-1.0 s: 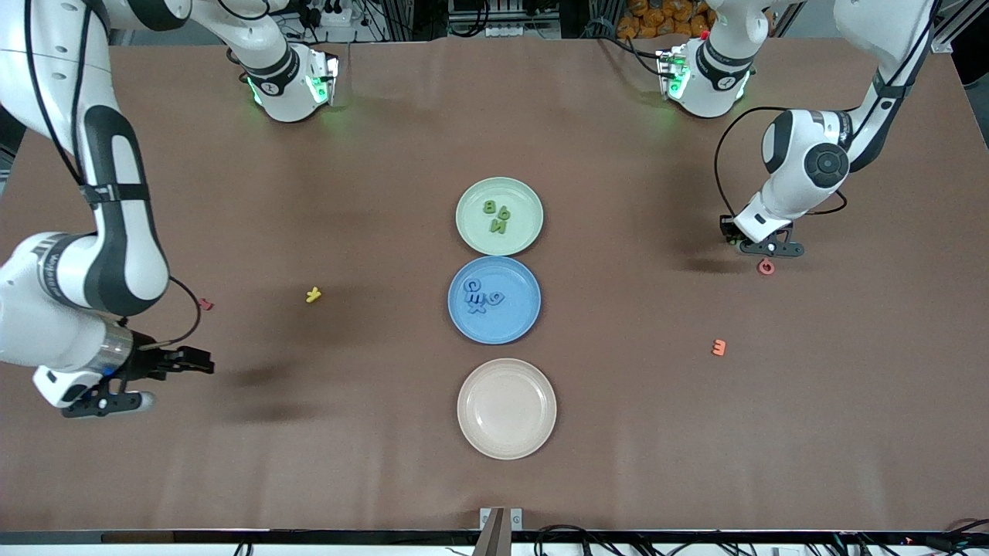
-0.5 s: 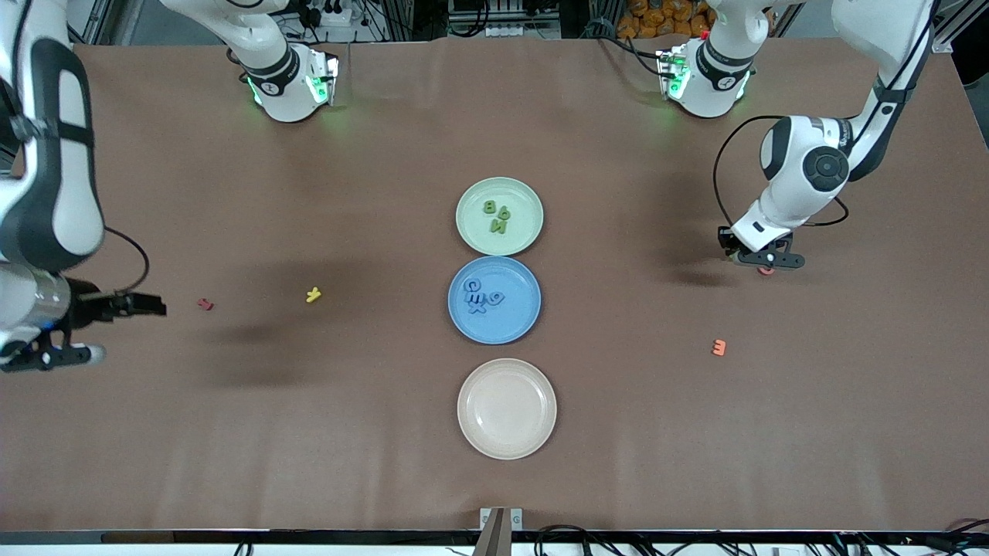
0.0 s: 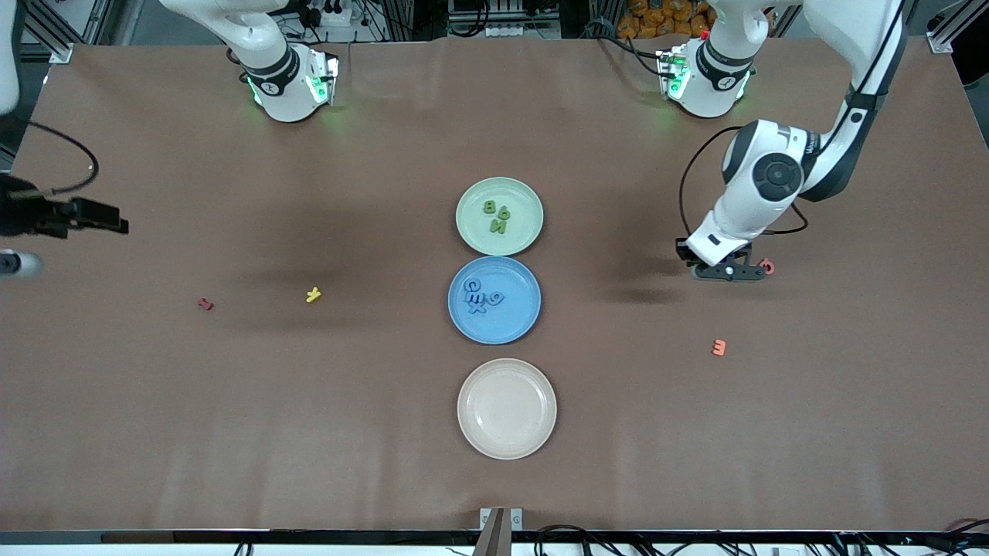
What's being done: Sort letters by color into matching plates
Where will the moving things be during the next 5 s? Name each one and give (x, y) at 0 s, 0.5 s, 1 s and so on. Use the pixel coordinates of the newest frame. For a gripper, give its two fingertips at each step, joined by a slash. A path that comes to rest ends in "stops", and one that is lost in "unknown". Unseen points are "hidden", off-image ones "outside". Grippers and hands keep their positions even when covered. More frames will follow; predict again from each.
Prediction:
robot's left gripper: (693, 261)/(704, 262) (627, 250)/(638, 249) (556, 228)/(567, 226) (512, 208)/(522, 206) (491, 209)/(503, 207) (482, 226)/(519, 217) (525, 238)/(570, 232) (602, 242)/(654, 238) (696, 253)/(754, 251) (755, 242)/(818, 240) (795, 226)/(861, 220)
robot's right gripper: (71, 234)/(127, 230) (80, 186)/(140, 187) (79, 208)/(137, 214) (68, 206)/(126, 215) (57, 205)/(114, 215) (62, 204)/(124, 209) stops

